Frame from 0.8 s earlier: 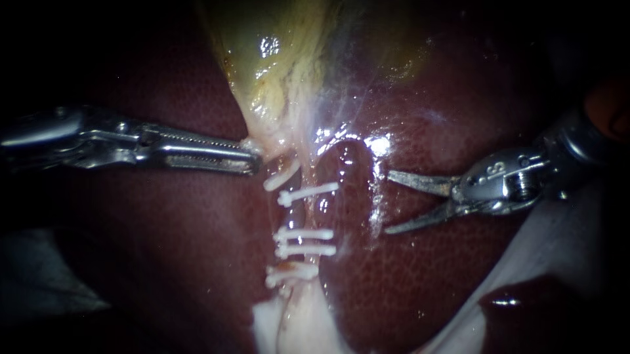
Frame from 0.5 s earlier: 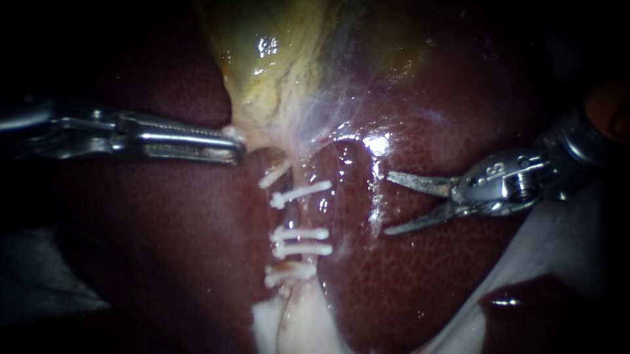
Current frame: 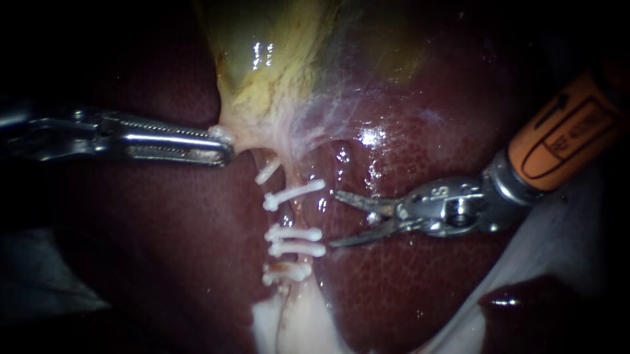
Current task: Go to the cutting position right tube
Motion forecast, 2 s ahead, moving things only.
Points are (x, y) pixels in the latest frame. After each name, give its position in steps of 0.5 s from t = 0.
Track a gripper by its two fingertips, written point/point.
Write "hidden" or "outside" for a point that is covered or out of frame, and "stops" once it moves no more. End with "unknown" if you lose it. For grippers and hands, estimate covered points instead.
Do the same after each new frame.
tissue tube with white clips: (298, 217) (298, 217) (290, 218) (282, 220) (278, 222)
right gripper: (335, 194)/(330, 245) (308, 201)/(303, 242) (271, 205)/(270, 242) (236, 207)/(238, 245) (220, 210)/(222, 248)

